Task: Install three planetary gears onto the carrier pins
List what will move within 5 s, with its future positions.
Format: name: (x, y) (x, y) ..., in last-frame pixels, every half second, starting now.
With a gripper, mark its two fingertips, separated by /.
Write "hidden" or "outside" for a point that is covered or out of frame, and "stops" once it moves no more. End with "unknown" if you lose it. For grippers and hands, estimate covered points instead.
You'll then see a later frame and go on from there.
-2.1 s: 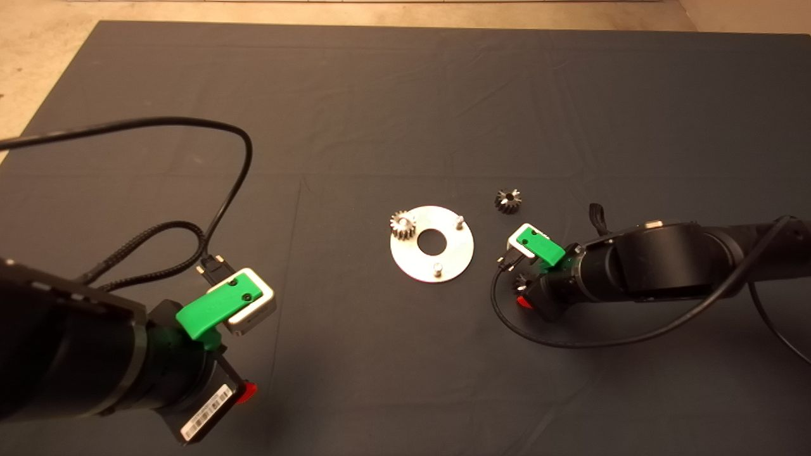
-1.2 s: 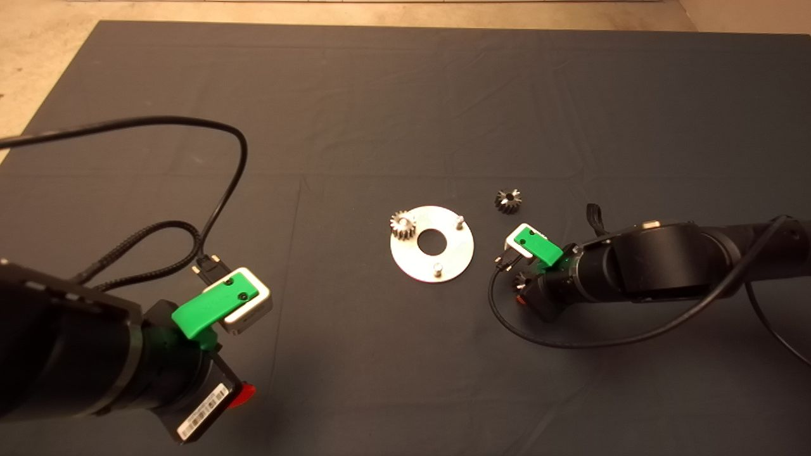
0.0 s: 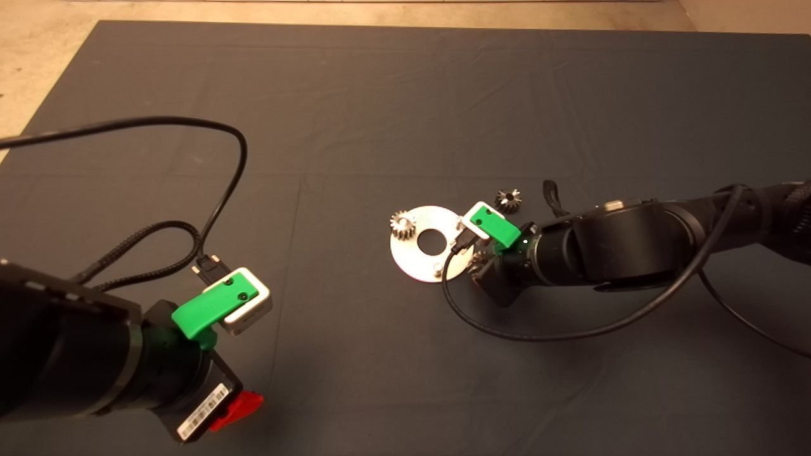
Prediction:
small steel gear: (480, 266) (450, 259) (434, 254) (432, 252) (432, 253) (435, 258) (437, 262) stops
robot's right gripper: (474, 276)/(488, 262) (439, 272)/(453, 257) (428, 268)/(443, 253) (428, 265)/(443, 250) (429, 268)/(444, 253) (432, 279)/(446, 264) stops

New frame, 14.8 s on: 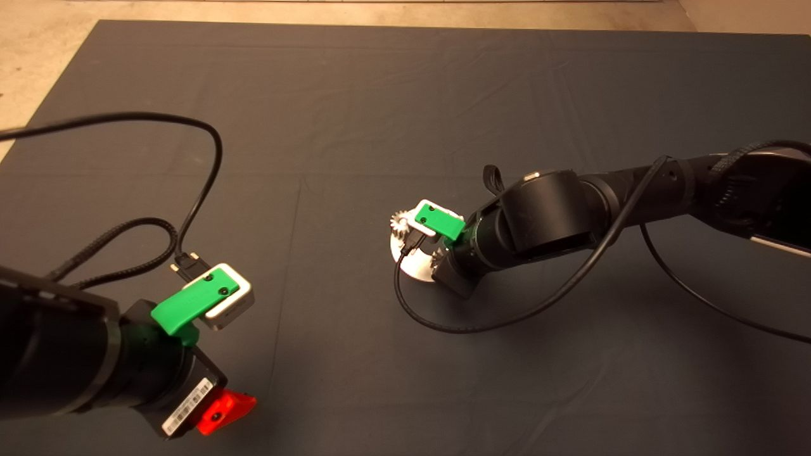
robot's left gripper: (189, 346)/(245, 400) (188, 346)/(245, 400) (187, 346)/(244, 400) (187, 346)/(244, 399) (185, 343)/(242, 396) (184, 343)/(242, 396) (182, 341)/(241, 394) (182, 341)/(241, 394) (182, 341)/(240, 394) (174, 342)/(234, 392) (173, 340)/(233, 391)
robot's right gripper: (440, 275)/(452, 258) (439, 279)/(450, 262) (438, 279)/(449, 262) (437, 276)/(448, 260) (437, 275)/(448, 259) (438, 274)/(449, 258) (437, 275)/(450, 256) (435, 274)/(451, 252) (431, 267)/(451, 238) (441, 256)/(467, 221) (486, 239)/(519, 203)

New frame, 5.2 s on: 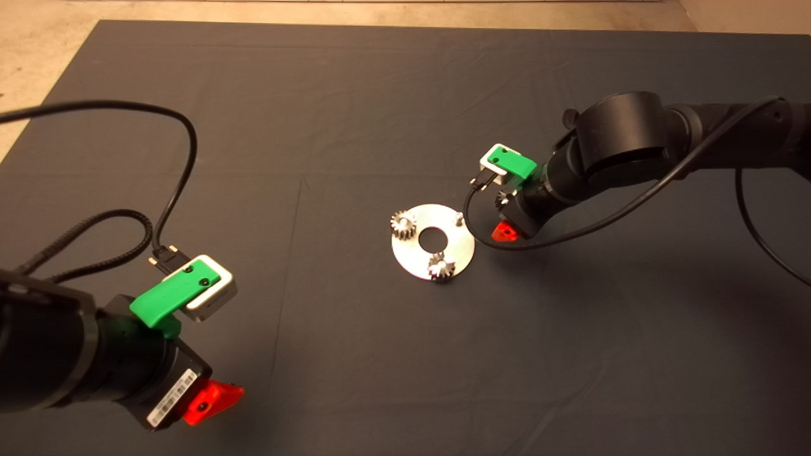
robot's right gripper: (498, 235)/(532, 199) (519, 234)/(554, 201) (524, 232)/(558, 202) (524, 222)/(560, 195) (509, 220)/(546, 196) (505, 208)/(543, 188) (497, 205)/(530, 188) (500, 203)/(526, 189) (501, 200)/(522, 190) stops

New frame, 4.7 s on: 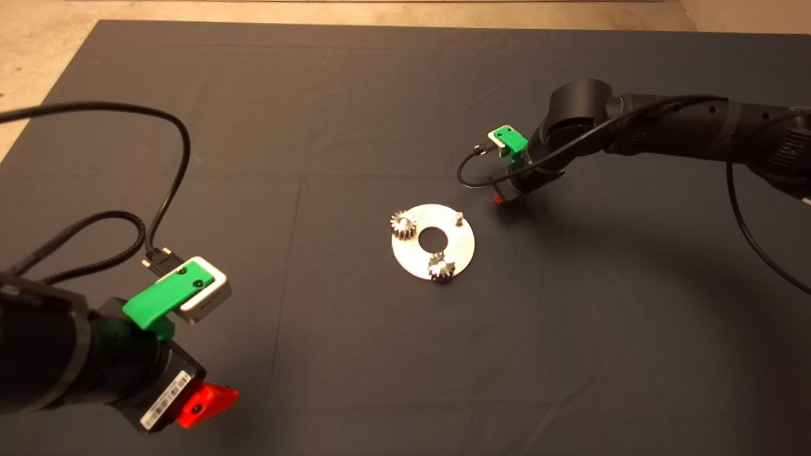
small steel gear: (508, 199) (508, 199) (507, 194) (497, 197) (476, 214) (474, 216) (467, 219) stops
robot's right gripper: (502, 201)/(520, 192) (503, 201)/(520, 193) (503, 197)/(518, 190) (486, 196)/(501, 190) (464, 216)/(478, 207) (466, 216)/(480, 207) (456, 220)/(470, 210) (443, 223)/(456, 212) (450, 218)/(463, 206) (449, 227)/(462, 216) (454, 220)/(467, 209)

